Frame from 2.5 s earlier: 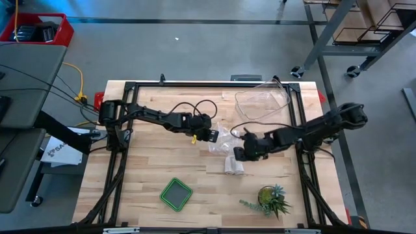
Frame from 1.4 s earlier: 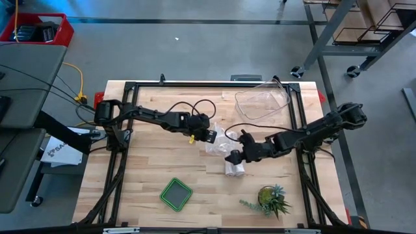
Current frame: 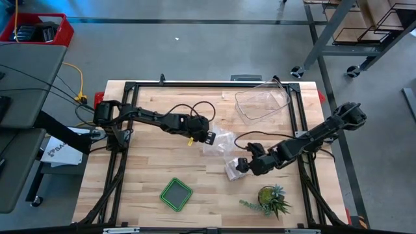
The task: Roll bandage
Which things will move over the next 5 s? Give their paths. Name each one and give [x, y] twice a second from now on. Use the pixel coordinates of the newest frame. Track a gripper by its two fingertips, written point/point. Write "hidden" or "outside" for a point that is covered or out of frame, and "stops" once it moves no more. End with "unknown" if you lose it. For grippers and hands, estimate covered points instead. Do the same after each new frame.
clear plastic bag: [218, 141] [214, 138] [214, 139] [214, 141] [212, 144] [214, 144] [221, 143] [228, 142] [226, 145] [226, 148] [233, 146]
white bandage roll: [235, 169] [235, 170] [234, 170] [233, 170] [231, 163] [232, 158] [234, 154] [237, 150] [235, 146] stops
robot's left gripper: [207, 138]/[207, 138] [202, 134]/[202, 134] [202, 138]/[202, 138] [203, 138]/[203, 138] [203, 141]/[203, 141] [205, 142]/[205, 142] [219, 144]/[219, 144] [227, 142]/[227, 142] [228, 141]/[228, 141] [235, 146]/[235, 146] [239, 143]/[239, 143]
robot's right gripper: [236, 168]/[250, 168] [233, 172]/[245, 166] [232, 171]/[246, 166] [228, 170]/[241, 165] [232, 166]/[233, 166] [225, 142]/[226, 142] [224, 133]/[224, 133] [224, 138]/[225, 138] [233, 143]/[234, 143] [234, 145]/[235, 145] [235, 141]/[236, 141]

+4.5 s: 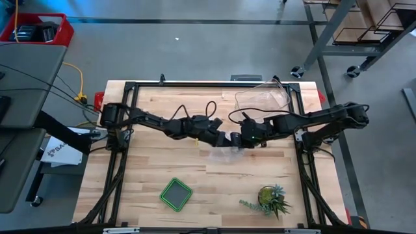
clear plastic bag: [226, 148] [233, 146] [234, 145] [237, 144] [244, 150] [239, 148] [235, 147] [237, 145] [239, 142] [239, 140] [238, 138]
white bandage roll: [235, 146] [236, 146] [237, 144] [238, 145] [244, 149] [241, 148] [238, 147] [240, 145] [242, 143] stops
robot's left gripper: [235, 146]/[235, 146] [239, 143]/[239, 143] [241, 141]/[241, 141] [242, 137]/[242, 137] [245, 130]/[245, 130] [247, 132]/[247, 132] [247, 135]/[247, 135] [244, 130]/[244, 130] [249, 125]/[249, 125] [253, 127]/[252, 127] [255, 125]/[252, 124]
robot's right gripper: [234, 145]/[235, 145] [235, 141]/[236, 141] [233, 139]/[234, 139] [234, 147]/[234, 147] [250, 152]/[251, 151] [235, 144]/[237, 144] [233, 147]/[237, 146] [236, 142]/[242, 141] stops

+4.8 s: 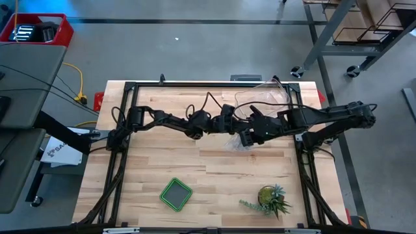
clear plastic bag: [239, 138] [237, 136] [237, 138] [242, 143] [244, 148] [242, 154] [241, 158] [240, 162] [237, 166] [233, 167] [234, 168]
white bandage roll: [242, 141] [240, 140] [240, 142] [244, 145] [245, 150] [243, 156] [242, 158] [241, 161] [238, 164] [235, 165] [235, 166]
robot's left gripper: [255, 127]/[253, 126] [254, 124]/[251, 121] [252, 128]/[250, 121] [255, 134]/[253, 133] [242, 139]/[243, 139] [233, 140]/[234, 140] [226, 147]/[226, 147] [214, 167]/[215, 172] [223, 151]/[225, 156] [220, 153]/[220, 160] [226, 153]/[224, 159]
robot's right gripper: [238, 140]/[243, 139] [236, 138]/[241, 138] [234, 139]/[238, 139] [242, 142]/[247, 140] [246, 151]/[251, 149] [244, 158]/[248, 156] [244, 158]/[248, 156] [241, 165]/[245, 162] [233, 164]/[236, 162] [230, 167]/[232, 164] [230, 168]/[231, 164]

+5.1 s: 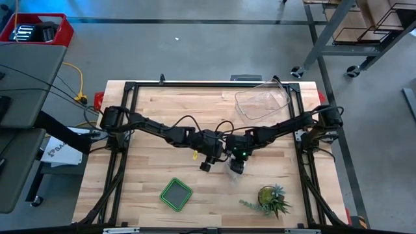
clear plastic bag: [234, 168] [236, 168] [237, 168] [238, 168] [238, 167] [238, 165] [236, 163] [233, 155] [232, 151] [231, 149] [232, 146]
white bandage roll: [235, 166] [237, 167] [238, 167] [239, 167] [239, 166] [238, 164] [237, 163] [235, 155] [234, 151] [233, 151] [235, 147]
robot's left gripper: [228, 154]/[225, 161] [232, 155]/[230, 162] [233, 160]/[231, 166] [234, 163]/[234, 164] [233, 163]/[233, 163] [232, 162]/[232, 162] [227, 162]/[227, 162] [226, 151]/[226, 151] [225, 149]/[225, 149] [228, 144]/[228, 144] [228, 140]/[228, 140]
robot's right gripper: [231, 168]/[232, 163] [231, 168]/[232, 164] [233, 168]/[234, 163] [234, 167]/[235, 162] [238, 166]/[240, 161] [239, 165]/[242, 157] [241, 156]/[243, 148] [240, 150]/[245, 145] [237, 141]/[240, 136] [233, 146]/[235, 141] [240, 142]/[241, 135]

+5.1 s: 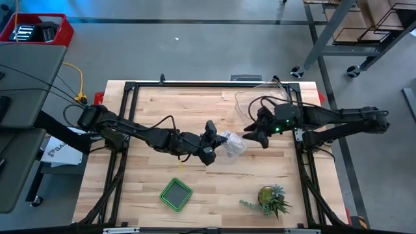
clear plastic bag: [232, 145] [233, 145] [231, 144] [233, 142] [236, 138] [234, 134] [232, 134] [230, 135] [228, 138] [229, 144] [229, 148]
white bandage roll: [235, 146] [236, 146] [234, 146] [235, 144] [238, 139] [236, 136] [234, 135] [232, 137] [231, 139] [230, 145] [229, 149]
robot's left gripper: [228, 139]/[228, 139] [230, 138]/[230, 138] [231, 136]/[231, 136] [233, 133]/[233, 133] [230, 133]/[230, 133] [222, 131]/[222, 131] [219, 136]/[219, 136] [218, 136]/[218, 136] [215, 133]/[214, 140] [202, 137]/[202, 145] [192, 138]/[194, 145]
robot's right gripper: [242, 138]/[243, 131] [238, 140]/[239, 134] [233, 141]/[235, 136] [231, 140]/[231, 140] [244, 131]/[244, 131] [238, 129]/[238, 129] [236, 128]/[236, 128] [226, 126]/[226, 126] [228, 130]/[228, 130] [227, 136]/[228, 134] [218, 147]/[220, 138]

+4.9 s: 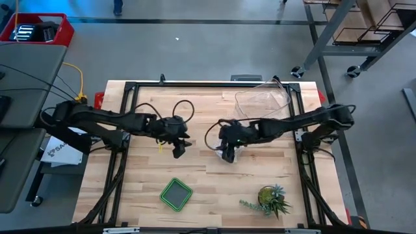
clear plastic bag: [229, 148] [228, 147] [231, 146] [232, 147] [227, 148] [225, 149] [225, 149] [215, 155] [208, 160] [204, 162] [207, 156]
white bandage roll: [229, 150] [228, 149] [231, 148] [232, 149] [228, 149] [225, 148] [225, 148] [215, 153] [210, 160] [206, 162] [207, 156]
robot's left gripper: [190, 137]/[191, 144] [209, 139]/[210, 146] [220, 143]/[220, 151] [223, 149]/[223, 149] [217, 158]/[217, 158] [220, 140]/[220, 140] [225, 138]/[225, 138] [200, 148]/[200, 148] [203, 150]/[203, 150] [212, 159]/[212, 159] [215, 147]/[215, 147]
robot's right gripper: [217, 147]/[219, 138] [227, 146]/[228, 146] [231, 151]/[231, 151] [231, 151]/[231, 151] [232, 147]/[232, 147] [231, 151]/[231, 151] [221, 168]/[221, 168] [225, 163]/[225, 163] [226, 162]/[226, 162] [214, 171]/[214, 171] [209, 164]/[209, 164]

